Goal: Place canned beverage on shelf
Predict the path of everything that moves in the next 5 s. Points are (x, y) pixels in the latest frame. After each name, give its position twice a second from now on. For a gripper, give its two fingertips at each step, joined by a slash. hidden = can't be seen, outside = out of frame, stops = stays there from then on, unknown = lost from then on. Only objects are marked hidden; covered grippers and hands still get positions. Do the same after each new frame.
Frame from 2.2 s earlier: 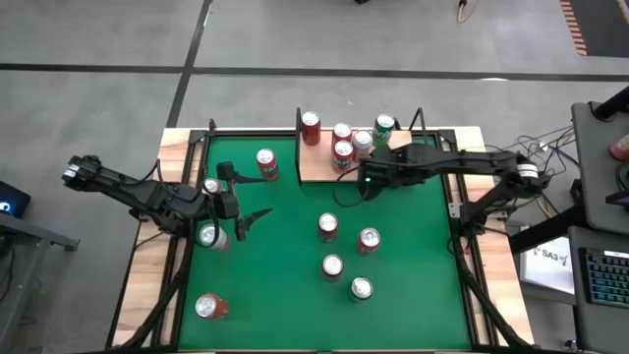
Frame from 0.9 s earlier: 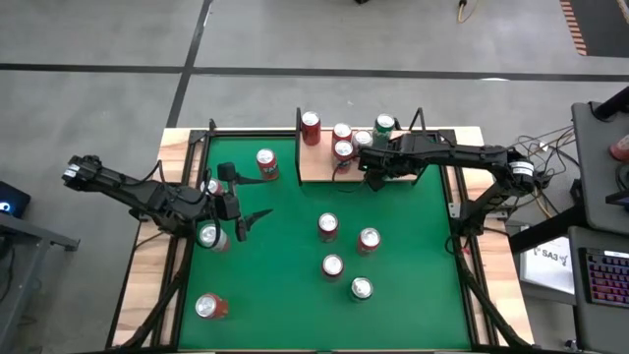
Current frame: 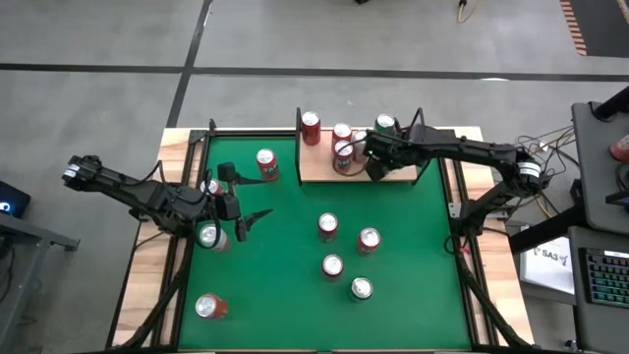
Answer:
robot's left gripper: (267, 182)/(272, 208) (267, 182)/(271, 209) (263, 171)/(270, 195) (261, 164)/(269, 182) (262, 165)/(268, 181) (262, 165)/(268, 181) (258, 161)/(265, 177) stops
robot's right gripper: (391, 157)/(391, 157) (393, 154)/(393, 154) (386, 160)/(386, 160) (388, 157)/(388, 157) (394, 157)/(394, 157) (396, 145)/(396, 145) (395, 153)/(395, 153) (390, 150)/(390, 150) (391, 149)/(391, 149) (396, 152)/(396, 152) (387, 152)/(387, 152)

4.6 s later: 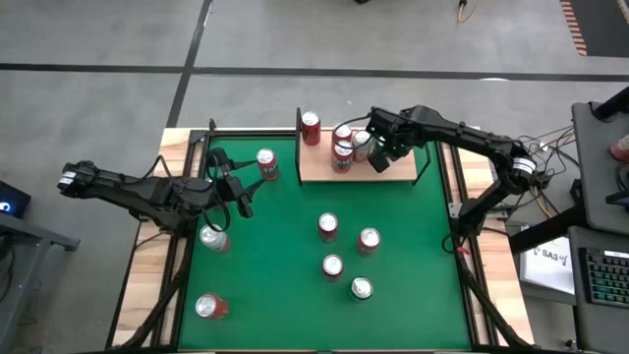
robot's left gripper: (258, 161)/(265, 177) (258, 161)/(265, 177) (258, 161)/(265, 177) (258, 161)/(265, 177) (258, 161)/(265, 177) (258, 161)/(265, 177) (258, 161)/(265, 177) (258, 161)/(265, 177) (258, 161)/(265, 177) (258, 161)/(265, 177) (262, 182)/(267, 198)
robot's right gripper: (393, 153)/(393, 153) (388, 152)/(388, 152) (388, 149)/(388, 149) (384, 145)/(384, 145) (372, 133)/(372, 133) (377, 135)/(377, 135) (377, 133)/(377, 133) (388, 152)/(388, 152) (389, 148)/(389, 148) (387, 147)/(387, 147) (359, 163)/(359, 163)

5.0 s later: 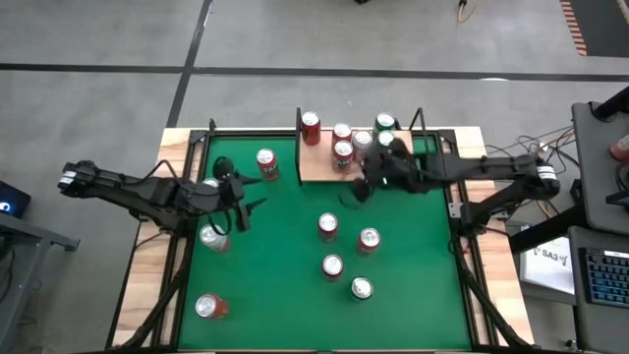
robot's left gripper: (262, 182)/(267, 198) (265, 223)/(268, 237) (239, 246)/(244, 260) (206, 222)/(216, 234) (203, 220)/(214, 231) (200, 222)/(213, 233) (202, 221)/(215, 232) (208, 226)/(225, 242) (200, 221)/(219, 238) (206, 226)/(225, 242) (210, 231)/(224, 242)
robot's right gripper: (359, 163)/(359, 163) (341, 207)/(341, 207) (342, 211)/(342, 211) stops

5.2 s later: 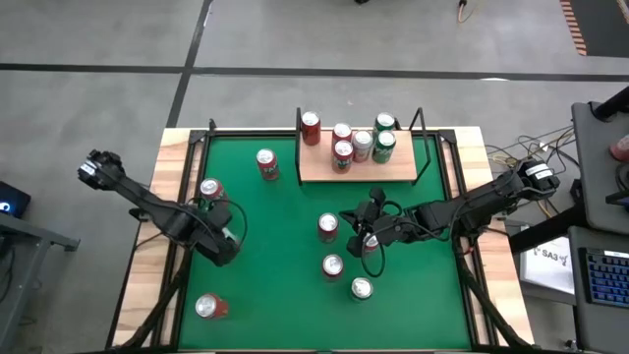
silver and red soda can: (222, 237) (248, 227) (273, 219) (290, 219) (294, 217) (301, 212) (323, 207) (331, 219) (324, 235) stops
robot's left gripper: (216, 230)/(229, 243) (242, 211)/(253, 228) (264, 203)/(274, 225) (280, 206)/(288, 229) (280, 203)/(289, 232) (275, 190)/(284, 223) (282, 191)/(289, 225) (301, 219)/(302, 254) (312, 223)/(314, 257) (315, 228)/(316, 261) (320, 226)/(323, 254)
robot's right gripper: (339, 214)/(339, 214) (325, 219)/(326, 215) (302, 235)/(307, 211) (284, 227)/(292, 202) (285, 225)/(291, 204) (294, 221)/(300, 200) (320, 214)/(327, 195) (328, 228)/(332, 207) (319, 248)/(319, 225) stops

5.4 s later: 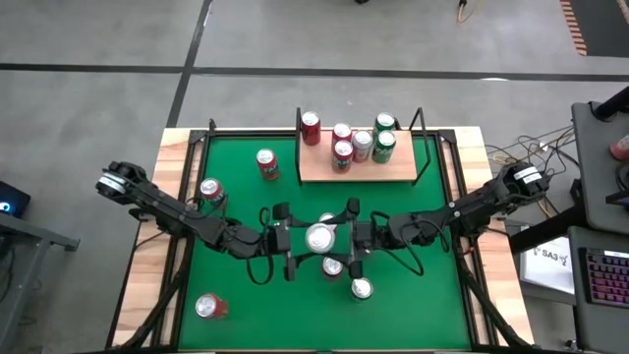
silver and red soda can: (320, 238) (319, 232) (318, 227) (318, 223) (334, 212) (357, 190) (369, 177) (365, 175) (365, 171) (367, 168) (366, 166)
robot's left gripper: (319, 226)/(322, 248) (307, 216)/(313, 236) (307, 213)/(314, 233) (310, 213)/(316, 233) (309, 216)/(314, 243) (291, 195)/(298, 222) (276, 190)/(282, 218) (264, 199)/(267, 228) (277, 209)/(278, 237) stops
robot's right gripper: (318, 251)/(318, 224) (319, 236)/(324, 207) (318, 234)/(324, 204) (311, 231)/(316, 206) (329, 218)/(334, 195) (354, 189)/(362, 169) (362, 179)/(372, 164) (357, 175)/(368, 162) (358, 170)/(370, 158) stops

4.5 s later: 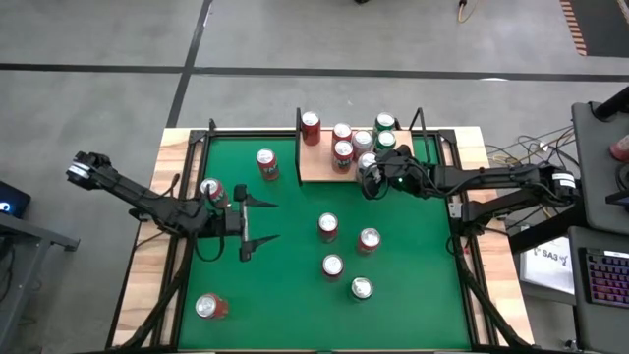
robot's left gripper: (278, 208)/(280, 235) (277, 206)/(279, 233) (271, 190)/(273, 215) (274, 176)/(276, 190) (273, 177)/(274, 186) stops
robot's right gripper: (360, 168)/(372, 157) (359, 166)/(371, 155) (358, 169)/(369, 157) (356, 170)/(368, 159) (356, 165)/(368, 154) (355, 164)/(370, 151) (356, 153)/(371, 141) (347, 169)/(357, 153) (361, 170)/(376, 161) (370, 181)/(381, 175) (378, 170)/(378, 170)

